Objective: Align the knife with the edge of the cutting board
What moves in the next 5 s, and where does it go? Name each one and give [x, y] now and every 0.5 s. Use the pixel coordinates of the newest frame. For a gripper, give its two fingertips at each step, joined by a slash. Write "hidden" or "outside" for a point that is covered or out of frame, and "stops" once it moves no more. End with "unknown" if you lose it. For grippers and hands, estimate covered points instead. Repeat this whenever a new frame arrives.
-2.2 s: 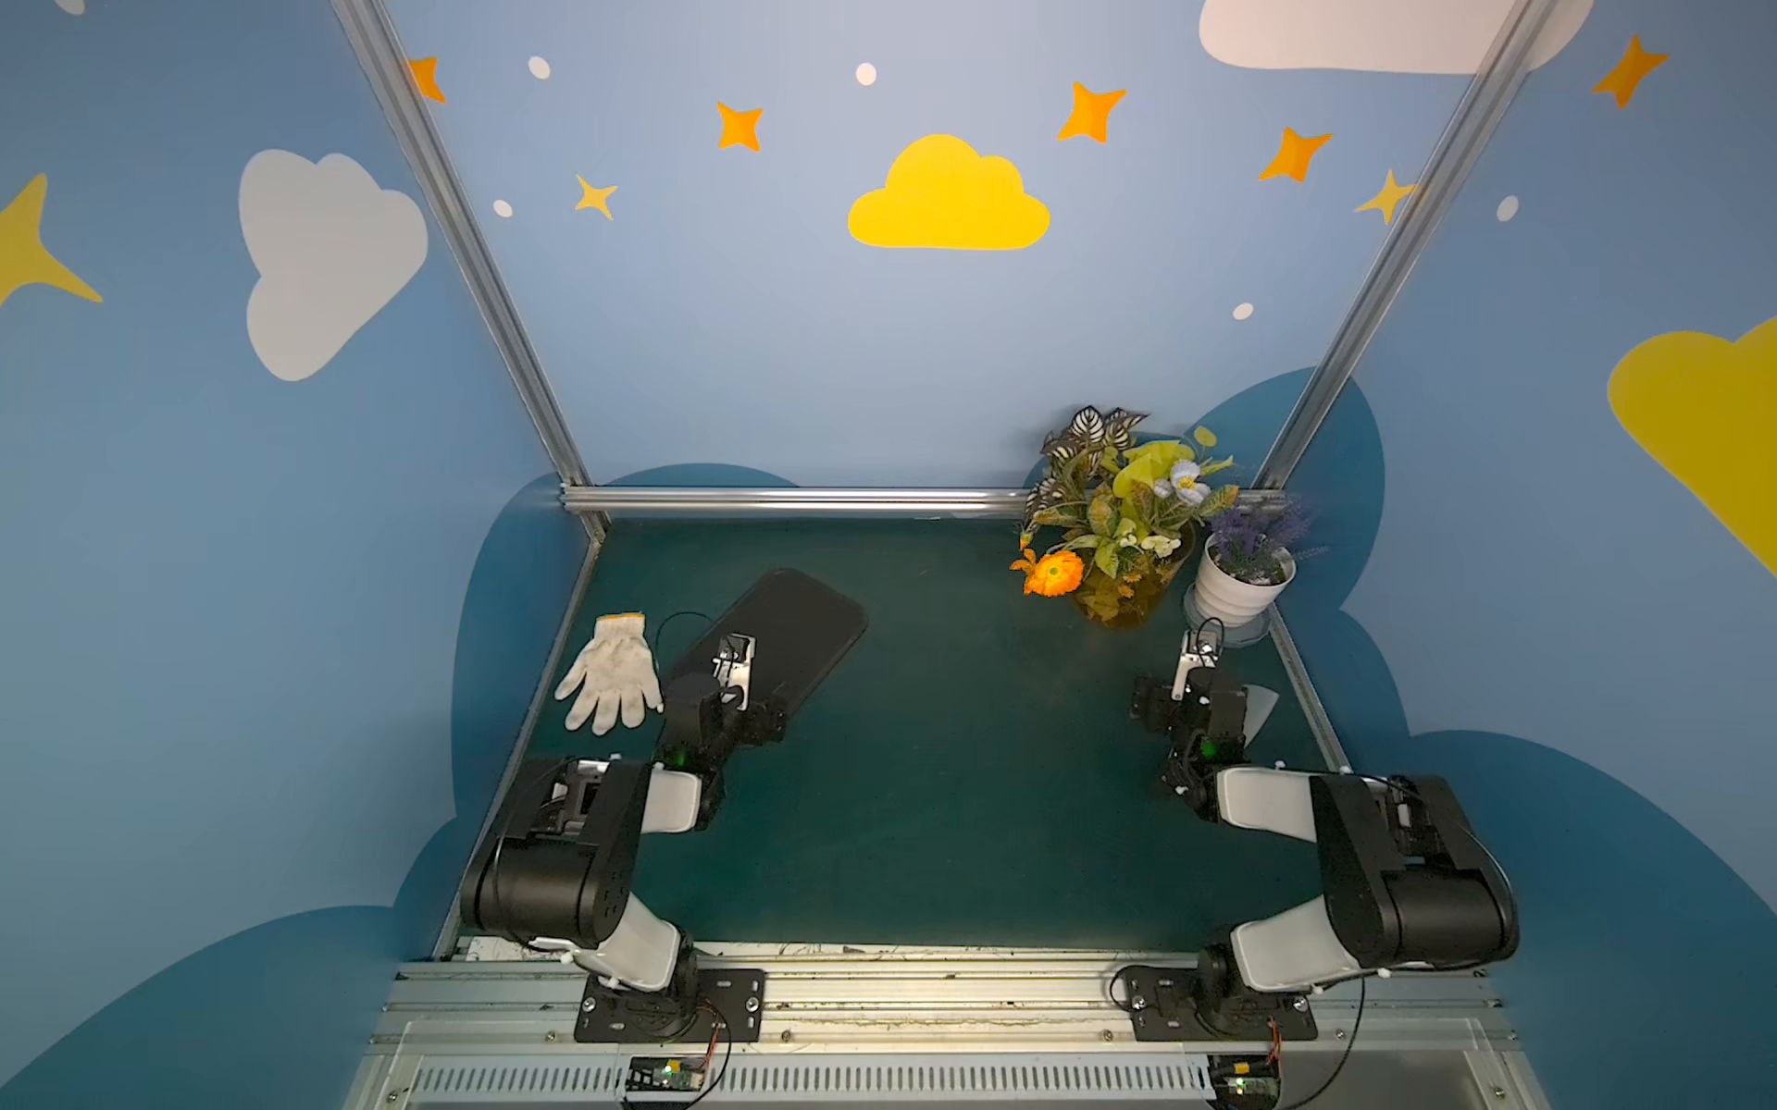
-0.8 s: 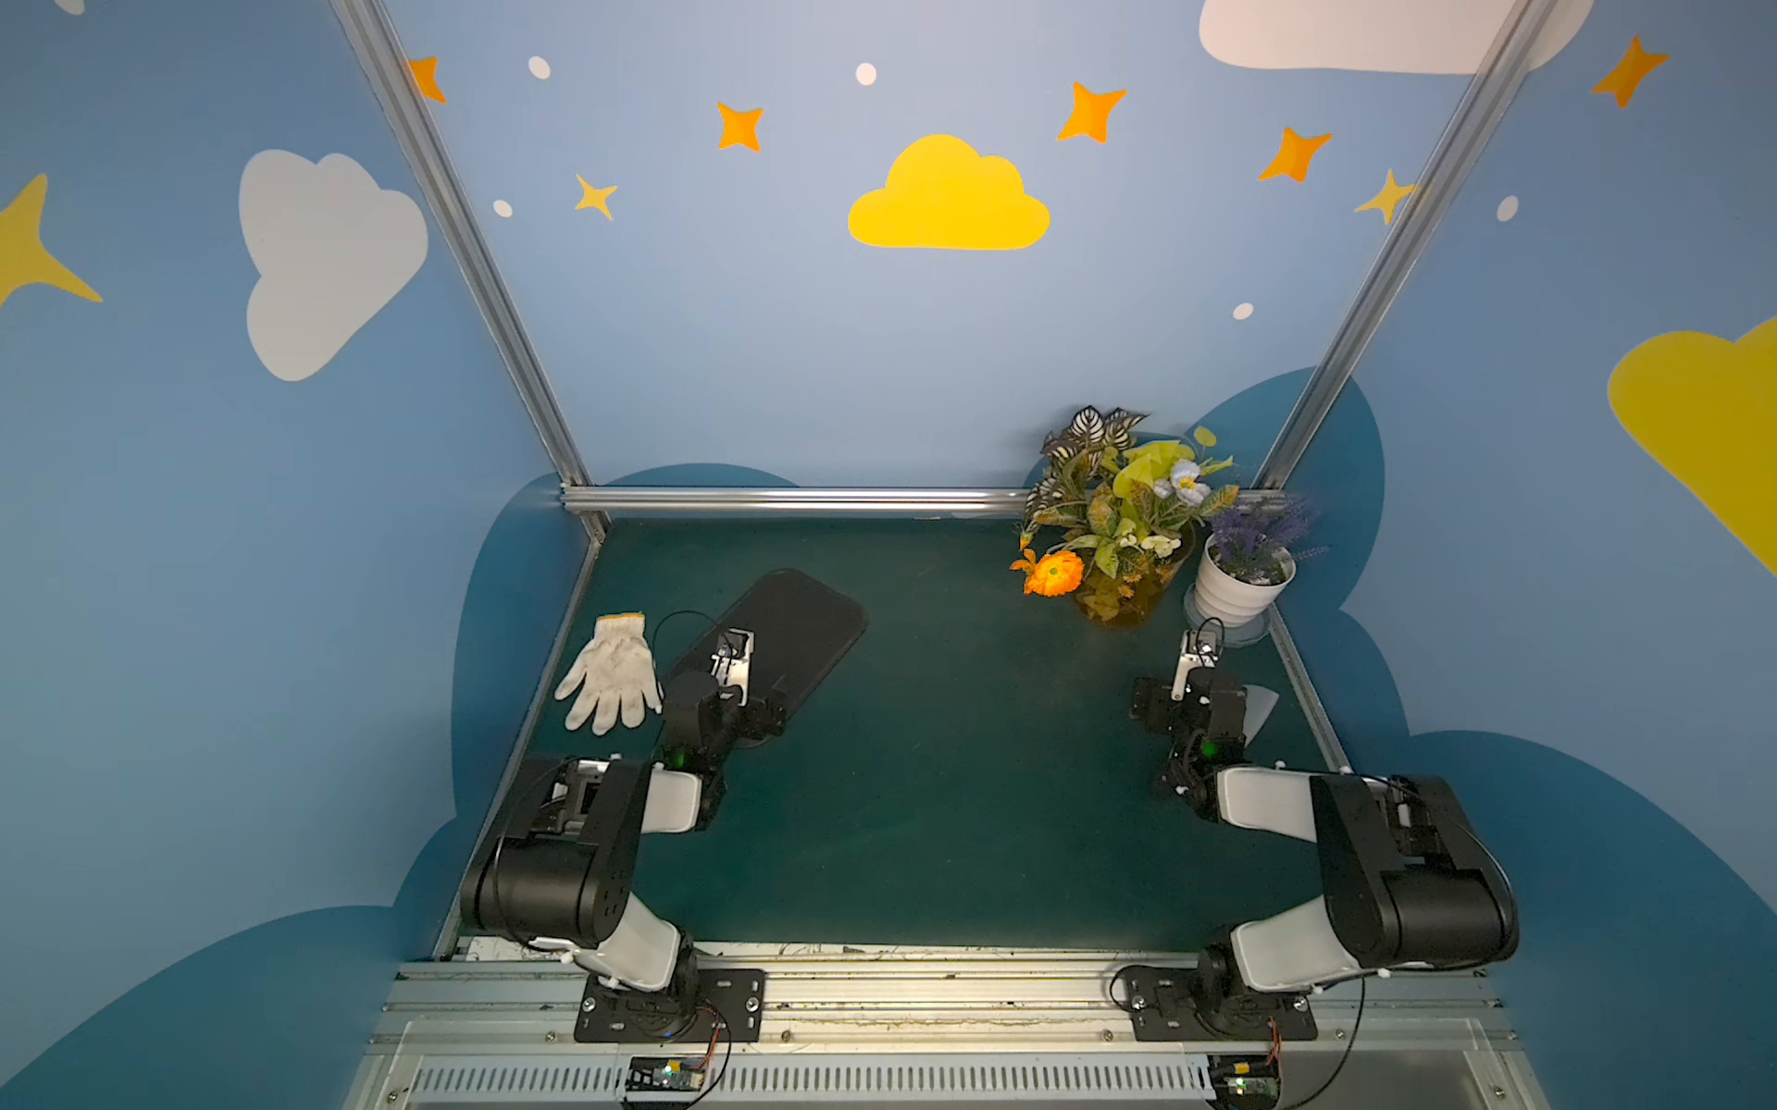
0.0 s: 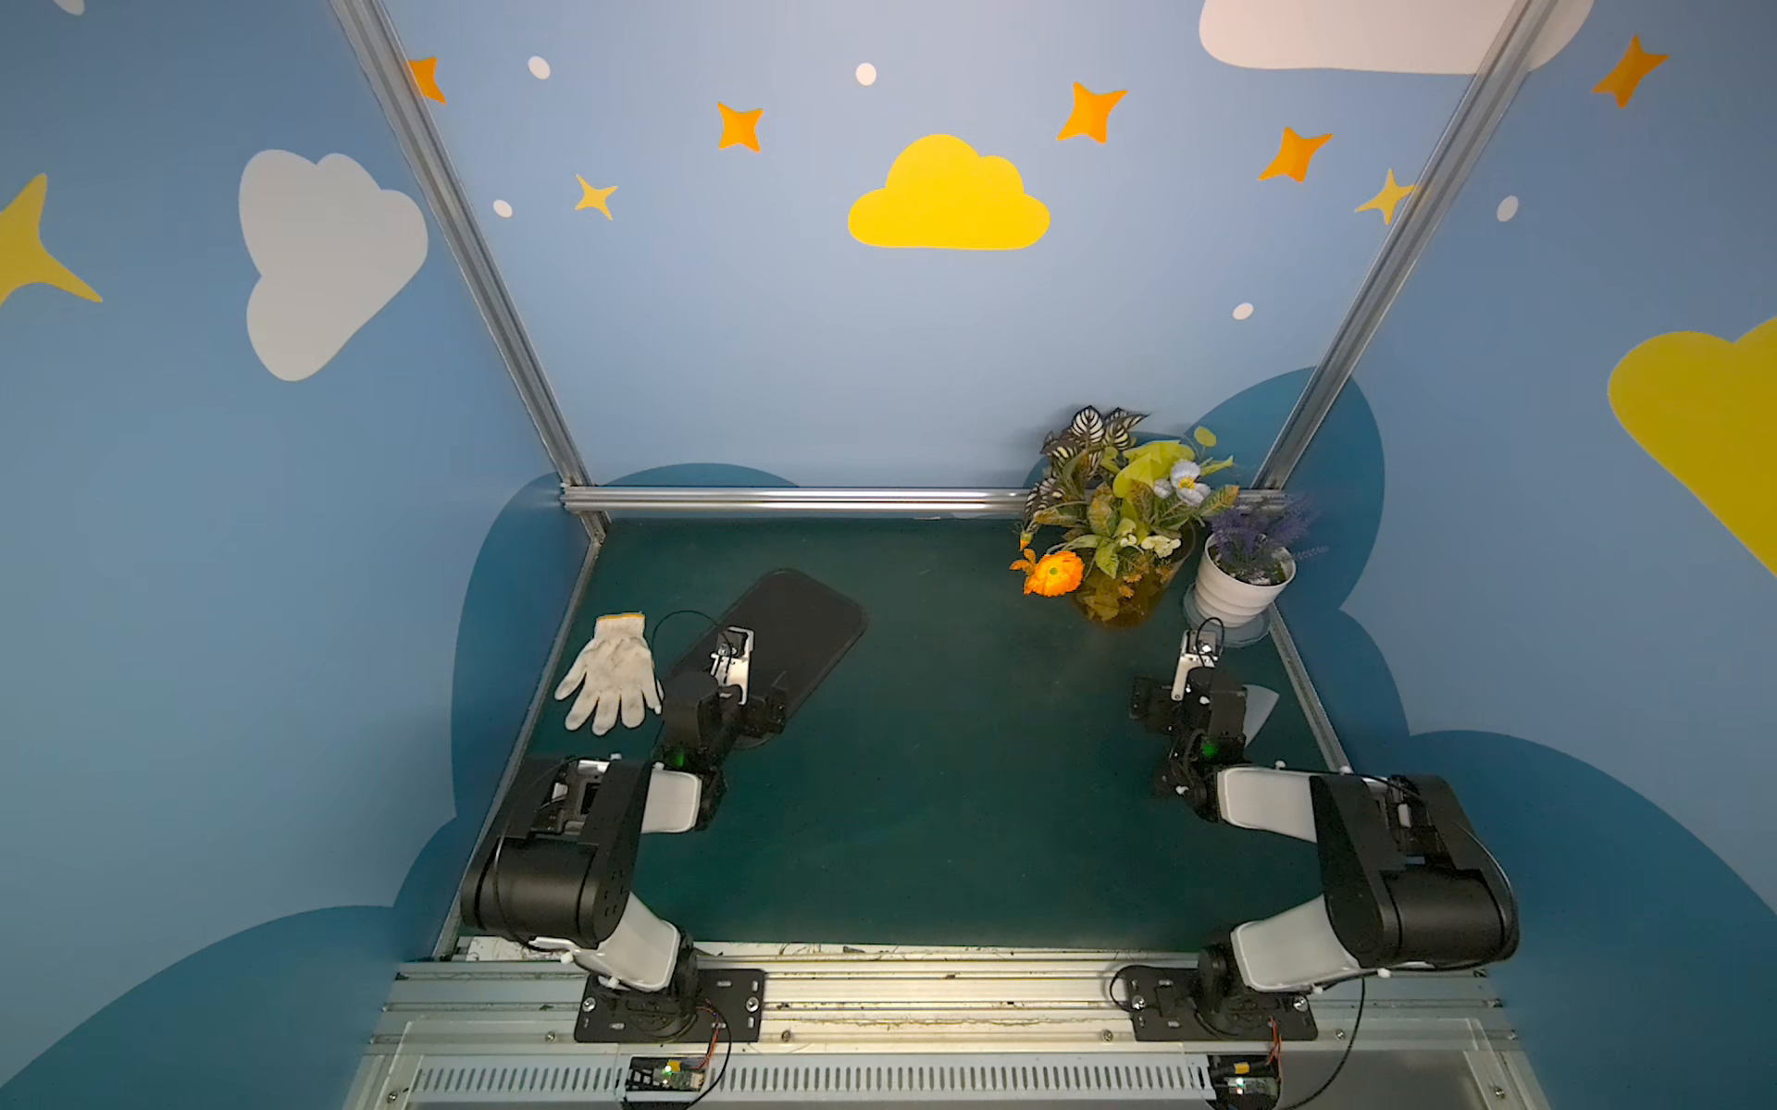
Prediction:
left gripper: [780, 724]/[775, 702] [783, 707]/[778, 683] [775, 655]/[772, 627] [750, 660]/[739, 621] [696, 711]/[710, 673] [668, 724]/[698, 687] [670, 709]/[699, 673] [680, 708]/[705, 672] stops
right gripper: [1133, 716]/[1138, 691] [1142, 703]/[1150, 676] [1169, 666]/[1186, 633] [1109, 730]/[1115, 688] [1051, 773]/[1048, 728] [1002, 800]/[996, 757] [963, 818]/[954, 776] [951, 819]/[940, 777] [959, 814]/[951, 772] stops

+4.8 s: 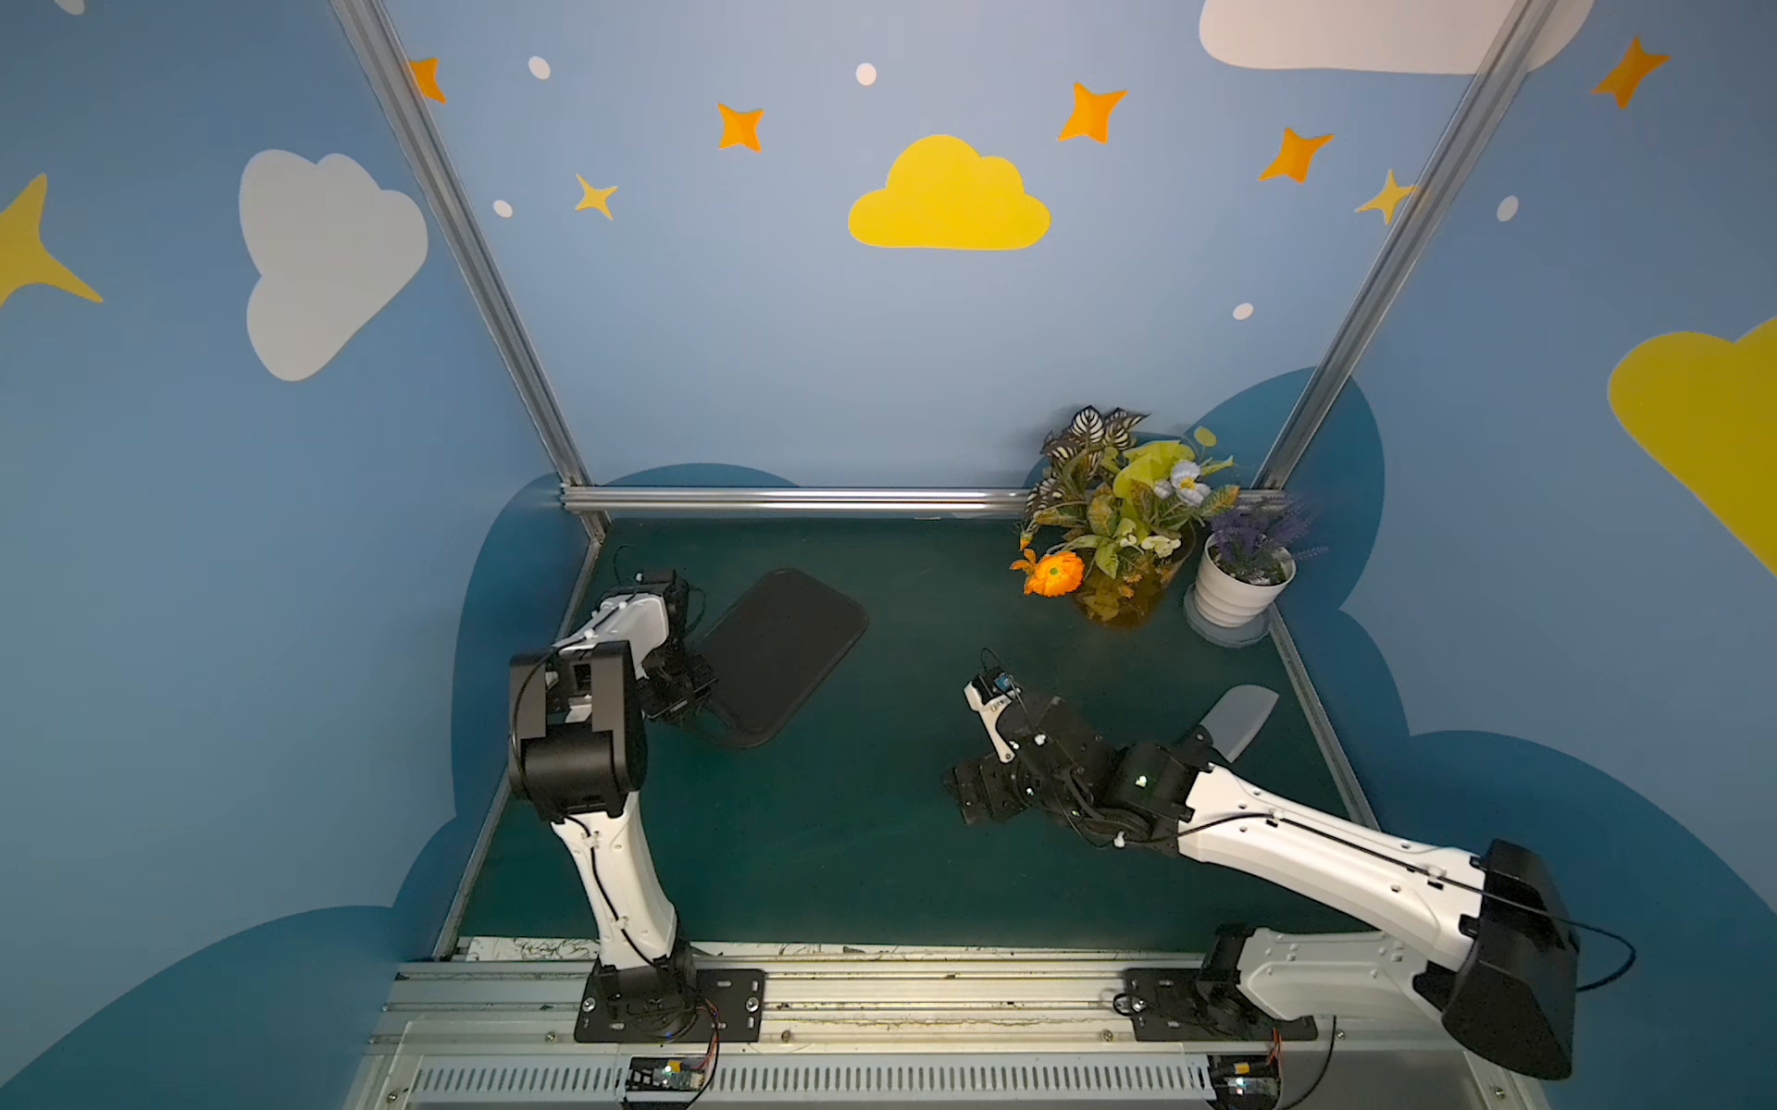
black cutting board: [769, 658] [772, 658] [808, 680] [822, 688] [833, 688] [841, 685] [839, 688] [839, 685] [833, 688] stops
left gripper: [686, 710]/[711, 677] [686, 713]/[711, 680] [705, 713]/[730, 685] [719, 716]/[747, 694] [733, 719]/[761, 697] [741, 721]/[775, 702] [722, 716]/[758, 694] [697, 719]/[744, 688] [697, 724]/[747, 691] [702, 729]/[754, 696] [709, 732]/[766, 701]
right gripper: [961, 816]/[952, 774] [966, 813]/[958, 769] [944, 810]/[936, 766] [902, 744]/[894, 699] [880, 669]/[875, 627] [902, 630]/[897, 591] [905, 641]/[900, 605] [894, 649]/[888, 613] [872, 660]/[866, 624] [872, 677]/[864, 641] [870, 689]/[863, 653]

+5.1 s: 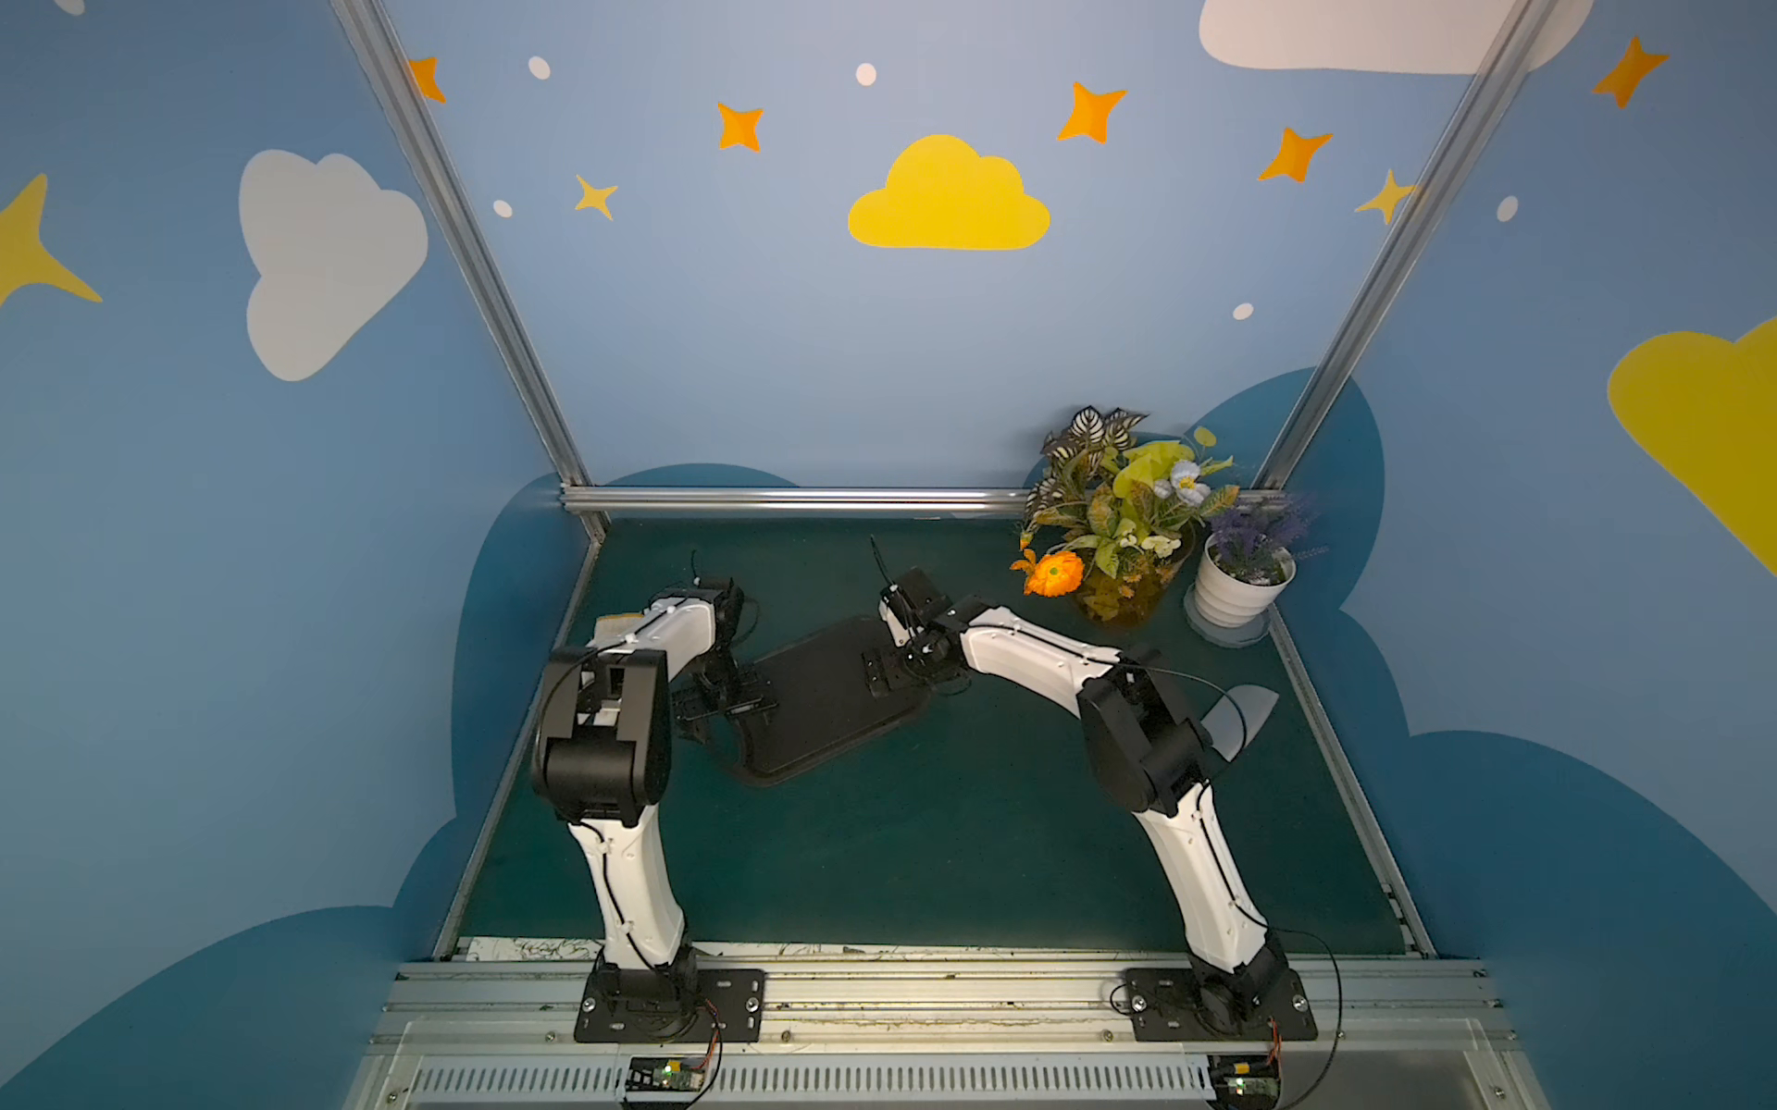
black cutting board: [825, 699] [836, 705] [845, 716] [845, 727] [841, 730] [841, 730] [841, 730] [841, 730] [859, 732] [876, 739] [903, 743]
left gripper: [711, 733]/[769, 702] [725, 733]/[786, 708] [769, 751]/[832, 740] [775, 758]/[839, 751] [762, 740]/[825, 725] [737, 713]/[797, 688] [717, 713]/[778, 686] [720, 713]/[784, 688] [740, 722]/[806, 699] [759, 733]/[825, 711] [785, 732]/[852, 713]
right gripper: [869, 691]/[863, 655] [883, 705]/[878, 663] [895, 744]/[891, 700] [905, 771]/[902, 727] [916, 753]/[914, 711] [918, 719]/[915, 681] [921, 714]/[918, 678] [920, 713]/[917, 677] [917, 720]/[916, 682] [928, 730]/[928, 689] [956, 728]/[956, 689]

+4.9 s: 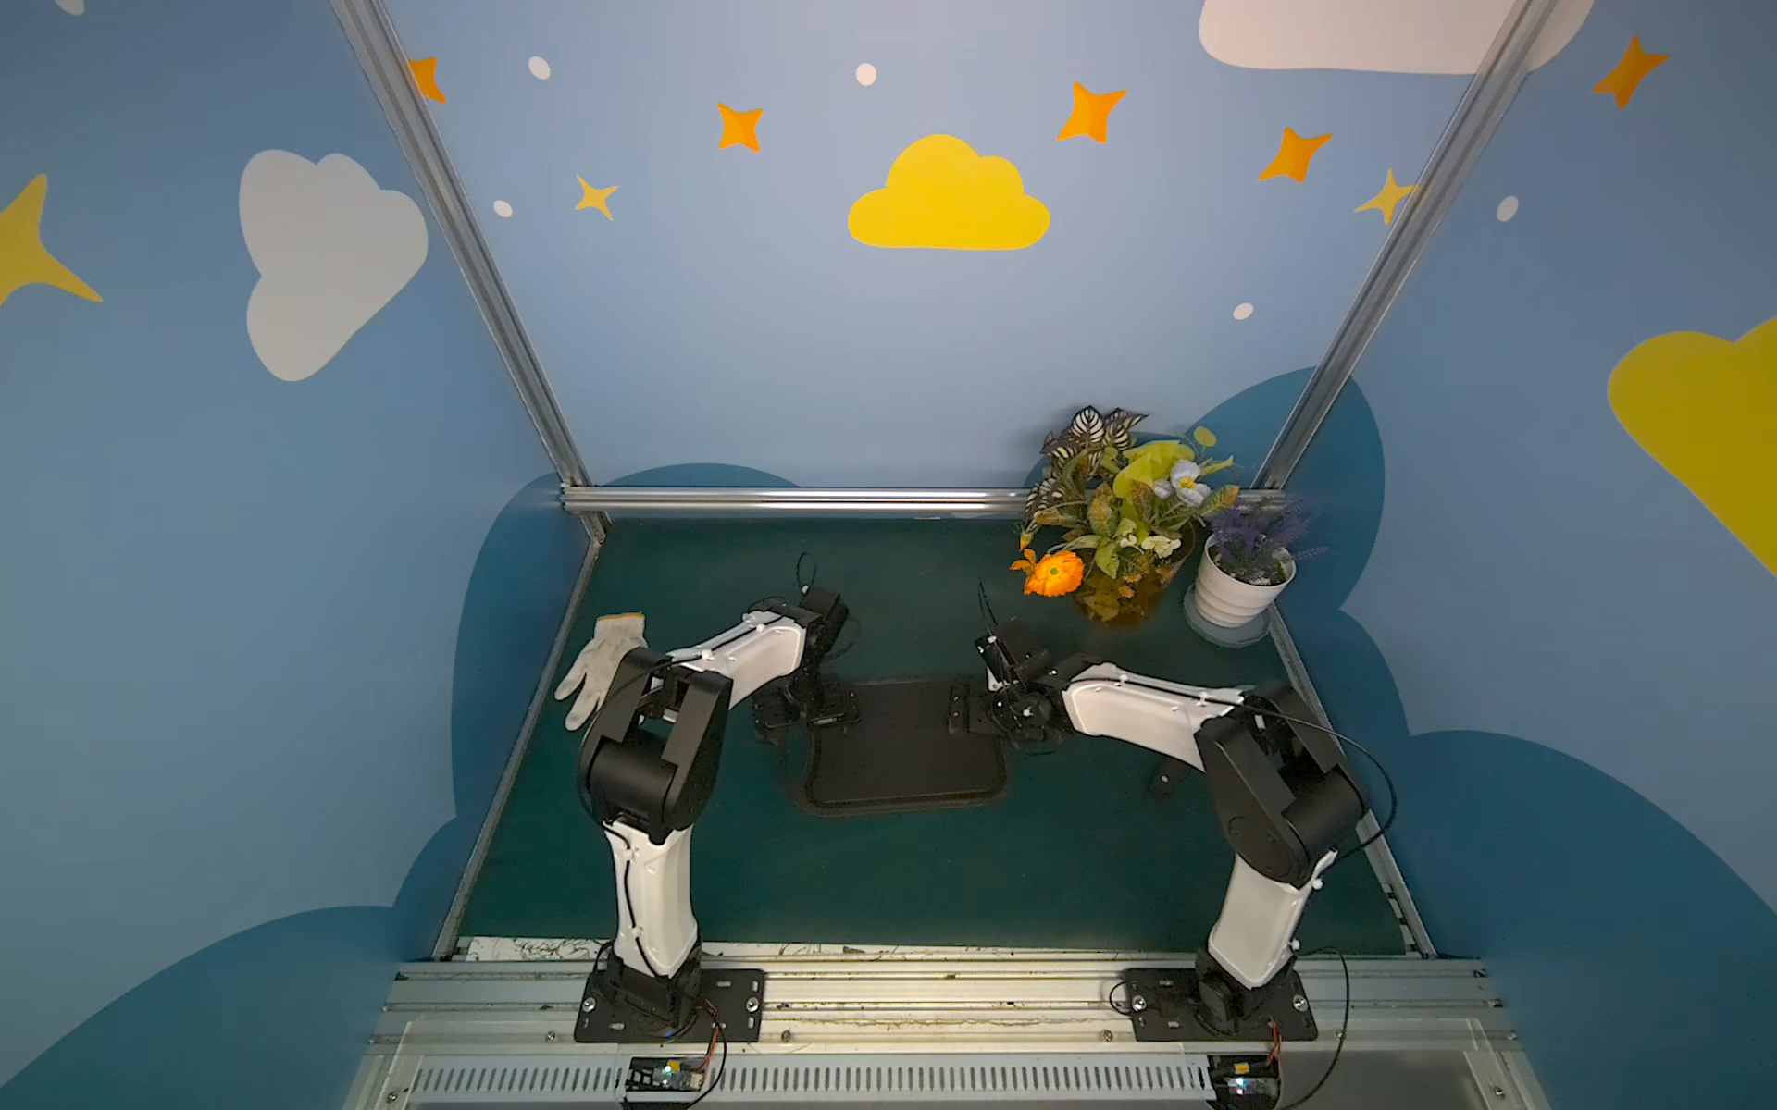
black cutting board: [900, 744] [927, 738] [939, 732] stops
left gripper: [780, 733]/[847, 713] [814, 727]/[883, 710] [823, 715]/[895, 696] [837, 701]/[906, 684] [832, 713]/[899, 689] [834, 737]/[877, 712] [843, 756]/[862, 727] [837, 763]/[853, 731] [839, 733]/[849, 700] [852, 674]/[852, 635] [844, 683]/[844, 647]
right gripper: [952, 730]/[952, 691] [980, 719]/[980, 680] [989, 713]/[990, 677] [1003, 718]/[1006, 682] [1010, 721]/[1012, 685] [1008, 716]/[1010, 682] [1002, 707]/[1004, 674] [1001, 699]/[1004, 666] [1017, 705]/[1020, 670] [1047, 716]/[1052, 680] [1119, 744]/[1130, 708]

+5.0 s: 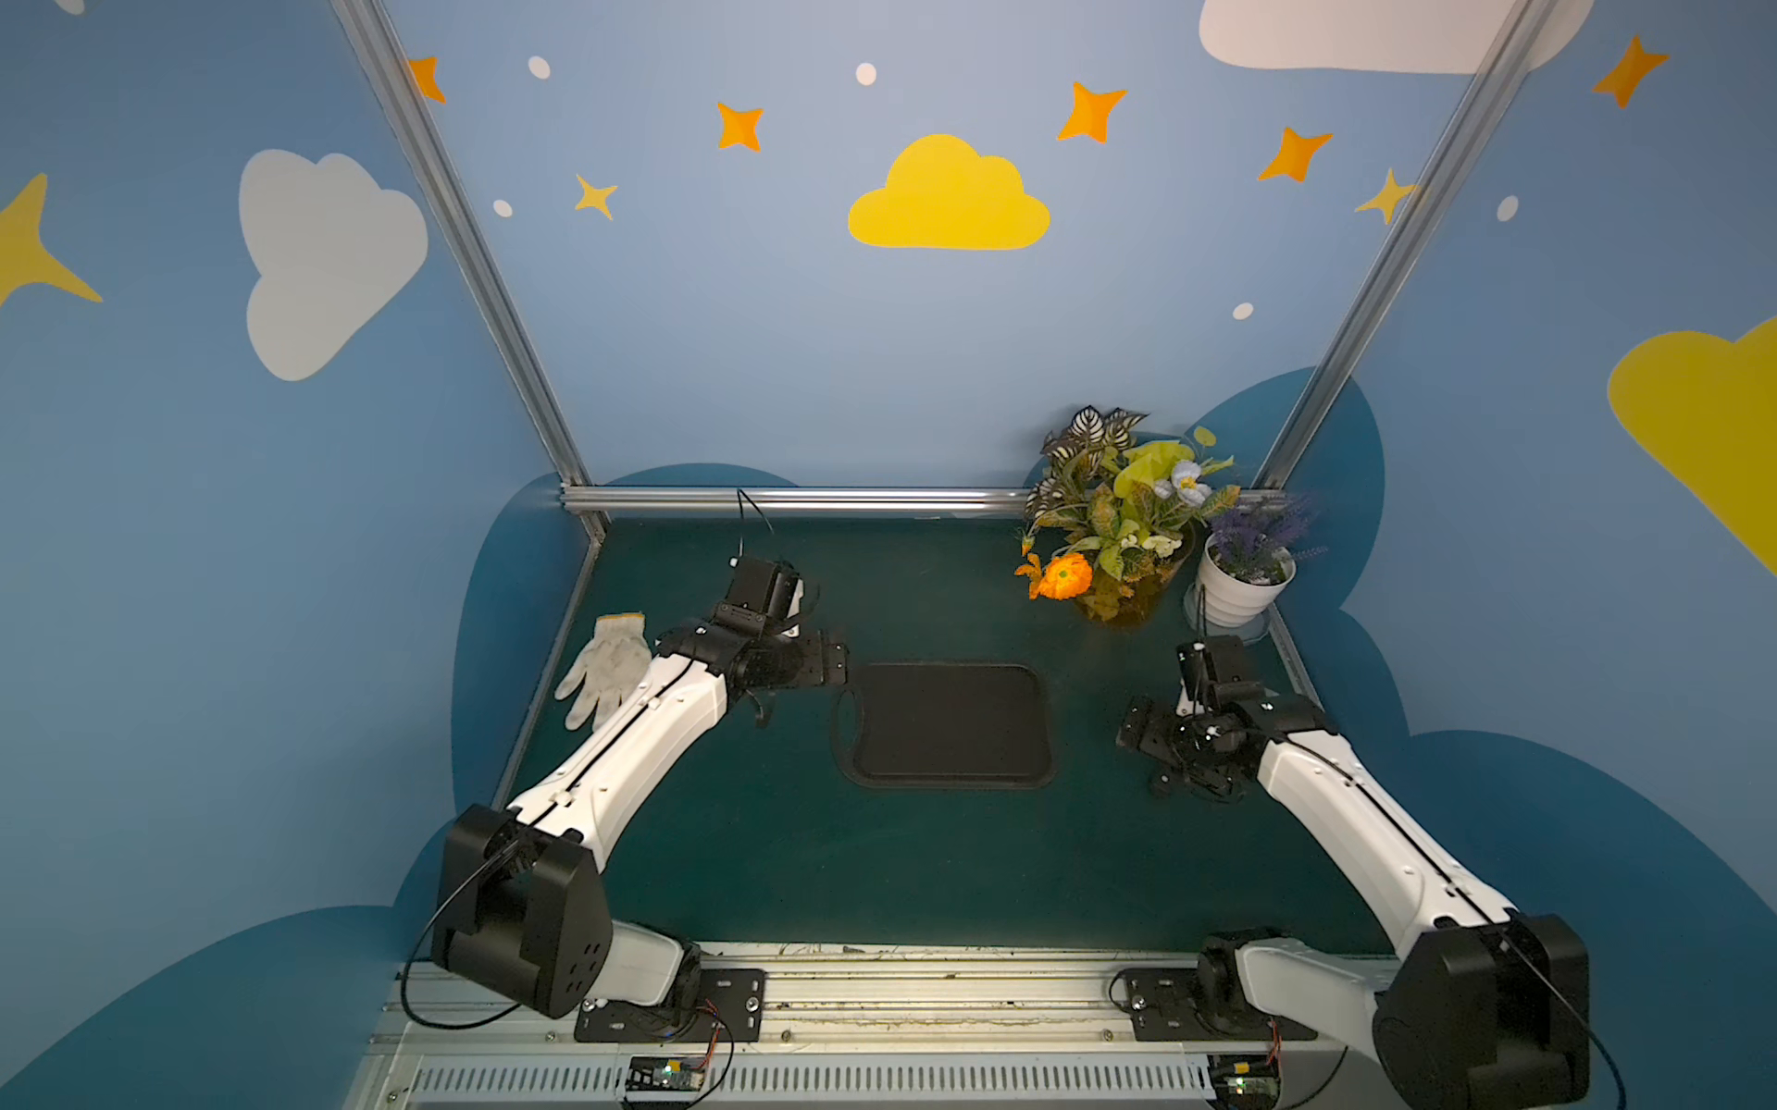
knife with black handle: [1216, 735] [1216, 735] [1216, 735] [1216, 735] [1216, 735] [1216, 735] [1216, 735] [1214, 735] [1198, 737] [1181, 738] [1152, 734]
left gripper: [844, 683]/[844, 647] [836, 666]/[833, 622] stops
right gripper: [1119, 744]/[1130, 708] [1163, 755]/[1186, 721] [1155, 760]/[1177, 724] [1172, 769]/[1161, 727] [1194, 774]/[1158, 727] [1197, 772]/[1158, 729] [1192, 769]/[1165, 742] [1186, 766]/[1169, 749] [1176, 773]/[1158, 760] [1166, 781]/[1146, 772] [1146, 783]/[1126, 779]

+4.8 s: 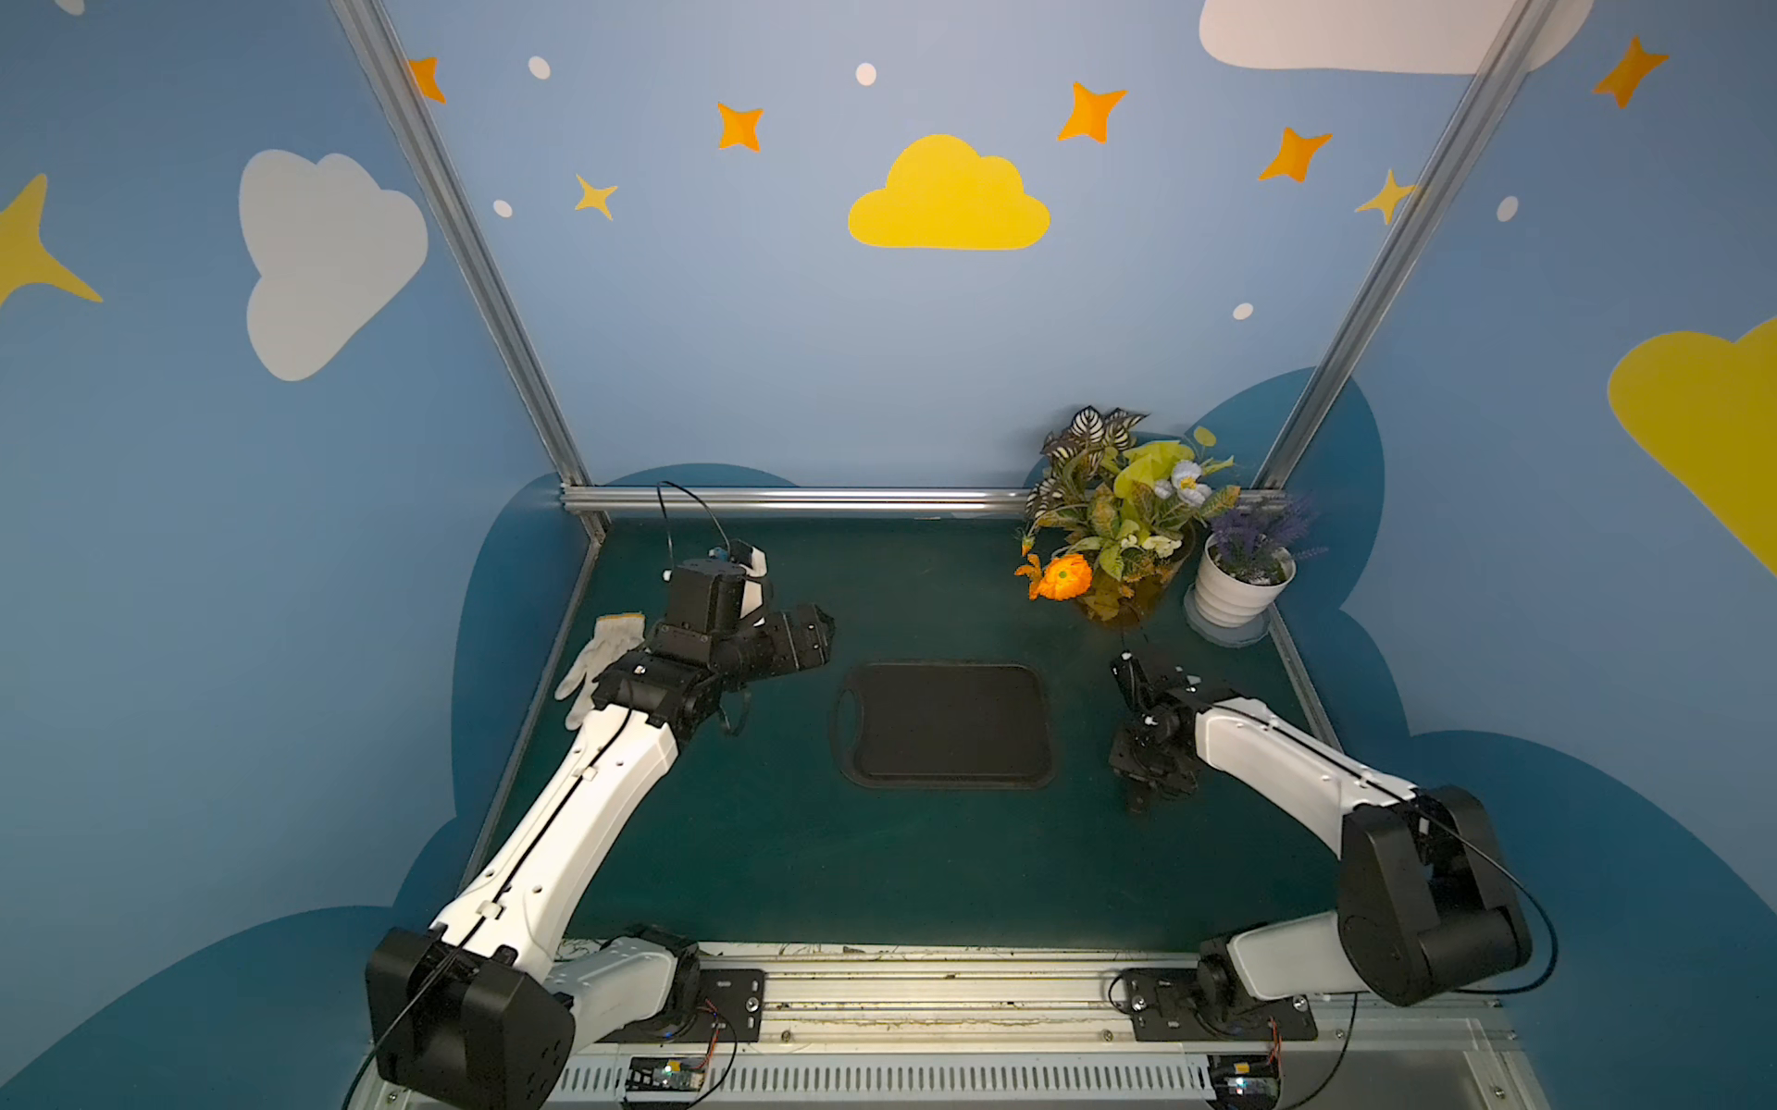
knife with black handle: [1161, 735] [1139, 731] [1111, 733] [1061, 734] [1032, 737] [1022, 744] [1024, 758] stops
left gripper: [830, 660]/[830, 613] [850, 672]/[850, 629] [872, 691]/[875, 652] [867, 691]/[867, 654] stops
right gripper: [1152, 783]/[1133, 777] [1136, 785]/[1115, 781] [1113, 791]/[1091, 788] [1070, 795]/[1048, 795] [1042, 800]/[1020, 800] [1035, 808]/[1011, 808] [1036, 820]/[1011, 820] [1036, 828]/[1011, 828] [1036, 830]/[1009, 830] [1043, 835]/[1002, 833] [1054, 842]/[1001, 839]

